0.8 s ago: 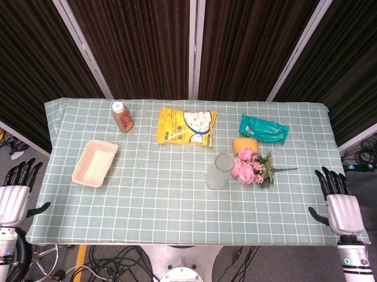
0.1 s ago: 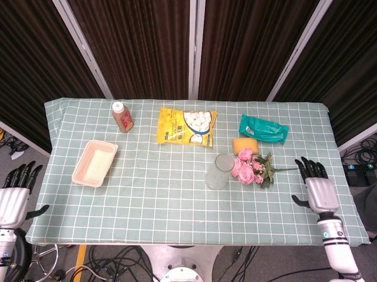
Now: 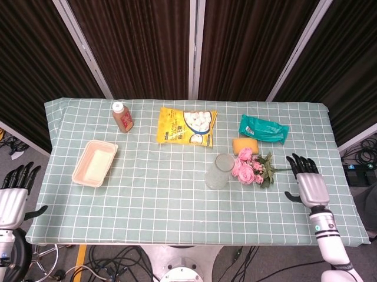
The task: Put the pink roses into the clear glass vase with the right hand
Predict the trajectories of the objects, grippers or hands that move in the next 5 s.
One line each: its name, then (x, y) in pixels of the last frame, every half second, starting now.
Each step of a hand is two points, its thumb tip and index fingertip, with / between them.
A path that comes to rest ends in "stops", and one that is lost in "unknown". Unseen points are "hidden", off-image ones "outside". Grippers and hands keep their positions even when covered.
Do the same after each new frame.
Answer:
pink rose bouquet: (254, 168) (254, 168) (254, 168) (255, 170) (260, 170) (272, 146) (267, 130) (253, 128) (246, 130) (243, 134) (238, 145)
left robot hand: (47, 206)/(40, 166) (47, 208)/(40, 168) (47, 209)/(40, 169) (45, 209)/(37, 169) (45, 209)/(37, 169) (45, 209)/(38, 170) (45, 209)/(38, 170) (44, 209)/(36, 170) stops
right robot hand: (286, 192)/(287, 157) (268, 189)/(267, 154) (254, 185)/(250, 151) (254, 182)/(250, 151) (262, 179)/(257, 153) (279, 159)/(274, 126) (277, 148)/(272, 104) (260, 150)/(258, 100) (251, 153)/(252, 105) (247, 155)/(248, 111) (242, 161)/(242, 121)

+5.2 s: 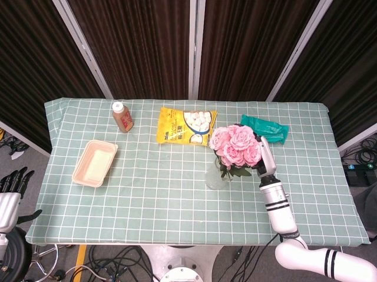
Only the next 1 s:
pink rose bouquet: (236, 150) (220, 152) (220, 152)
right robot hand: (240, 164)/(239, 126) (232, 168)/(241, 119) (266, 176)/(285, 133)

